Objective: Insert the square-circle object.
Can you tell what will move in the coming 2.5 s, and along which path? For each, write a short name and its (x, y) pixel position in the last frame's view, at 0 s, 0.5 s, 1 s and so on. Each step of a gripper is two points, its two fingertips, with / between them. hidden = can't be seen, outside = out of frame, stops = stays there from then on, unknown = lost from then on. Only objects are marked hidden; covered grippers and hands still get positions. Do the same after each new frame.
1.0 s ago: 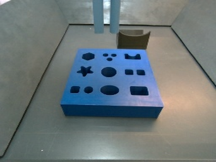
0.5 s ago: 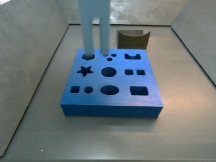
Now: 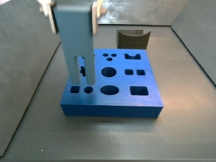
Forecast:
light blue square-circle peg: (77, 43) (77, 56) (76, 62) (78, 72) (77, 73) (71, 77)
blue board with shaped holes: (112, 82) (112, 82) (111, 82) (110, 82) (109, 82) (106, 83)
robot gripper: (56, 32)/(94, 34) (59, 47)/(93, 49) (58, 52)/(92, 56) (62, 64)/(93, 67) (61, 65)/(92, 68) (55, 70)/(84, 73)

